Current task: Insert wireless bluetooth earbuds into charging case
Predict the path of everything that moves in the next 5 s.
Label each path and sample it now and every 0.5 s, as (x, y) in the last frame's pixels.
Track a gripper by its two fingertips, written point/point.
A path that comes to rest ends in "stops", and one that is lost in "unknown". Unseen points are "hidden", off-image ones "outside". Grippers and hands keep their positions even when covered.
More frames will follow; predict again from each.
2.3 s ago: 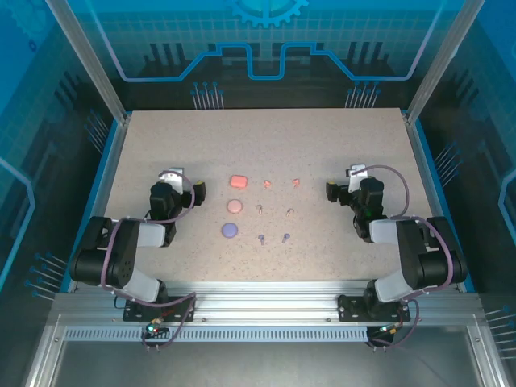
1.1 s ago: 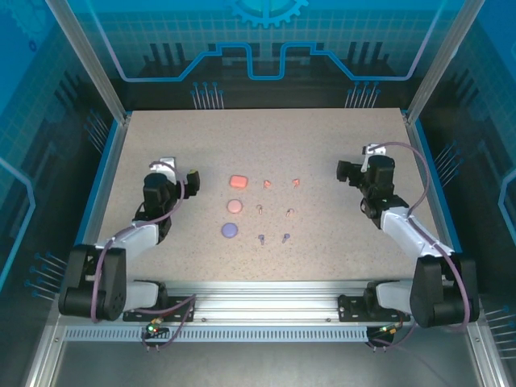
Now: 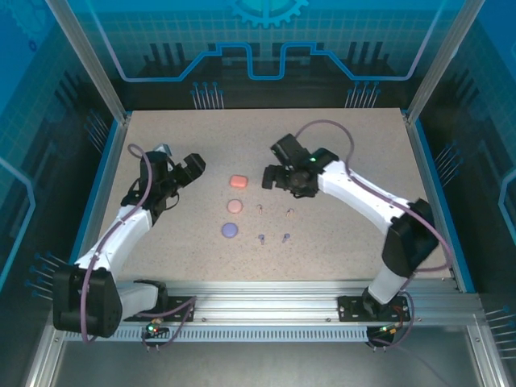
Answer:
coral pink rectangular charging case: (239, 181) hidden hidden hidden (239, 181) (239, 181) (239, 181) (239, 181) (239, 181) (240, 178) (248, 162)
robot's left gripper: (177, 173)/(198, 159) (175, 170)/(195, 152) (168, 172)/(185, 150) (174, 174)/(189, 152) (173, 176)/(188, 155) (173, 179)/(189, 157) (174, 178)/(189, 157) (174, 180)/(189, 158) (175, 182)/(190, 161) (179, 181)/(193, 160) (201, 168)/(213, 151)
robot's right gripper: (273, 179)/(302, 186) (232, 175)/(260, 181) (225, 186)/(252, 190) (226, 177)/(250, 181) (226, 172)/(248, 177) (228, 173)/(248, 178) (230, 174)/(249, 179) (231, 175)/(250, 179) (232, 178)/(249, 179) (233, 176)/(247, 178) (247, 148)/(260, 155)

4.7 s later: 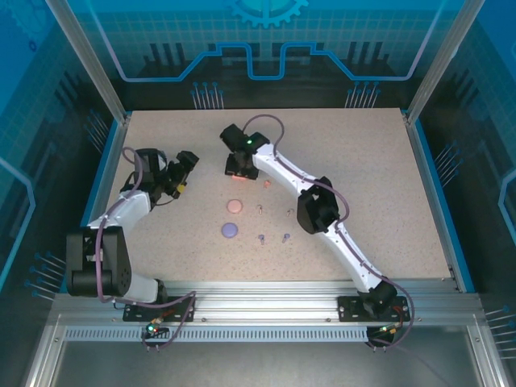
coral pink rectangular charging case: (240, 175) (252, 154) (254, 156) (253, 156) (252, 155) (251, 155) (251, 155) (251, 155) (253, 154) stops
robot's left gripper: (184, 179)/(197, 159) (214, 167)/(226, 154) (241, 164)/(250, 157) (244, 161)/(252, 155) (247, 157)/(254, 152) (250, 155)/(253, 152) (250, 154)/(252, 151) (250, 154)/(253, 151) (248, 157)/(250, 154) (246, 150)/(248, 148) (254, 152)/(256, 151)
robot's right gripper: (234, 169)/(248, 172) (250, 146)/(261, 154) (250, 147)/(261, 157) (249, 145)/(260, 155) (246, 146)/(257, 156) (246, 146)/(257, 156) (246, 145)/(257, 155) (248, 145)/(258, 155) (254, 132)/(269, 148) (283, 149)/(301, 158) (272, 151)/(287, 153)

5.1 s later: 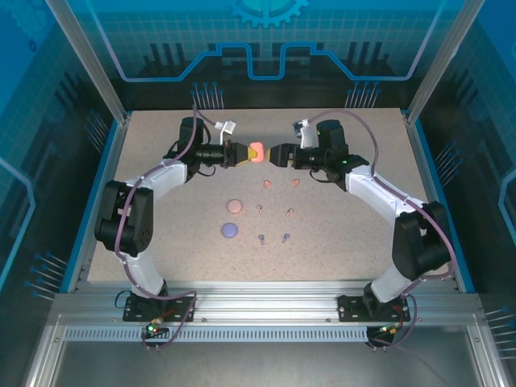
coral pink rectangular charging case: (256, 152) (259, 154) (260, 154) (260, 152) (260, 149) (260, 146) (260, 147) (261, 150) (262, 153) (268, 155) (275, 161)
robot's left gripper: (256, 153)/(257, 153) (258, 155)/(260, 155) (258, 154)/(259, 153) (258, 152)/(259, 152) (258, 151)/(259, 150) (257, 145)/(258, 145) (257, 143)/(258, 143) (256, 149)/(256, 149) (241, 149)/(249, 143) (243, 138)/(254, 134) (258, 138)/(265, 137)
robot's right gripper: (270, 151)/(284, 153) (265, 152)/(278, 154) (273, 155)/(286, 159) (273, 155)/(282, 158) (268, 155)/(274, 157) (265, 153)/(266, 153) (264, 151)/(267, 152) (265, 156)/(266, 156) (271, 155)/(271, 156) (278, 159)/(278, 159) (286, 163)/(286, 163)

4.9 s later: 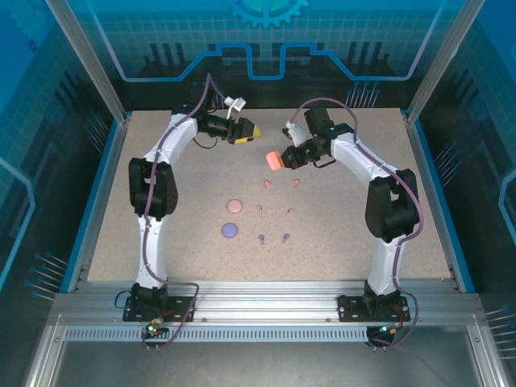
coral pink rectangular charging case: (275, 160) (275, 161) (275, 161) (274, 162) (273, 162) (273, 159) (271, 154) (266, 152) (259, 147) (252, 140) (243, 133)
robot's left gripper: (254, 138)/(262, 136) (269, 155)/(274, 154) (270, 162)/(274, 161) (271, 164)/(274, 164) (273, 166)/(274, 166) (274, 163)/(275, 163) (271, 143)/(274, 144) (261, 156)/(265, 159) (262, 144)/(267, 148) (258, 144)/(263, 148) (239, 132)/(245, 134)
robot's right gripper: (285, 161)/(285, 161) (287, 163)/(287, 163) (286, 161)/(286, 160) (284, 159)/(284, 159) (284, 161)/(284, 160) (291, 154)/(301, 151) (311, 154)/(326, 155) (319, 166)/(334, 171) (313, 165)/(327, 174) (299, 148)/(311, 160) (284, 159)/(299, 165)

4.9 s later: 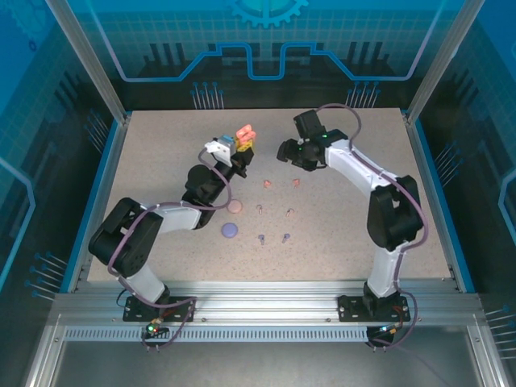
coral pink rectangular charging case: (246, 135) (232, 124) (230, 122) (229, 121) (228, 121) (228, 121) (228, 121) (231, 119) (237, 116) (245, 115) (255, 116)
coral pink earbud: (267, 184) (267, 184) (267, 184) (267, 184) (267, 184) (267, 184) (267, 184) (268, 174) hidden hidden hidden
robot's left gripper: (245, 135)/(250, 137) (231, 124)/(237, 126) (230, 123)/(235, 124) (228, 121)/(234, 123) (228, 121)/(233, 123) (228, 122)/(233, 123) (228, 122)/(233, 123) (231, 121)/(236, 123) (237, 116)/(242, 119) (244, 114)/(250, 117) (255, 117)/(261, 120)
robot's right gripper: (286, 154)/(301, 161) (267, 176)/(282, 180) (264, 175)/(277, 180) (264, 177)/(276, 181) (265, 178)/(275, 182) (267, 179)/(275, 182) (268, 180)/(273, 181) (272, 175)/(277, 177) (286, 157)/(291, 159) (299, 108)/(305, 111) (276, 102)/(281, 102)

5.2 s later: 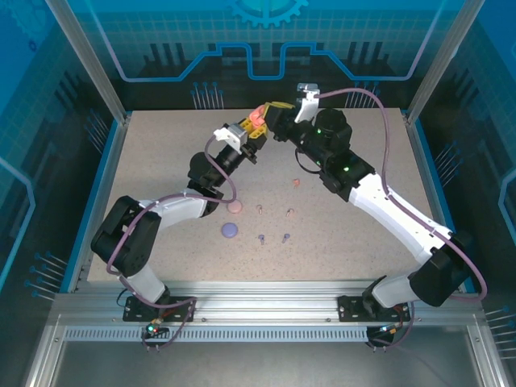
robot's right gripper: (271, 102)/(277, 102) (265, 101)/(269, 101) (261, 108)/(265, 108) (262, 109)/(266, 109) (265, 110)/(269, 111) (265, 113)/(268, 113) (259, 113)/(272, 113) (283, 100)/(302, 106) (318, 124)/(337, 137) (300, 164)/(318, 169) (291, 172)/(306, 174)

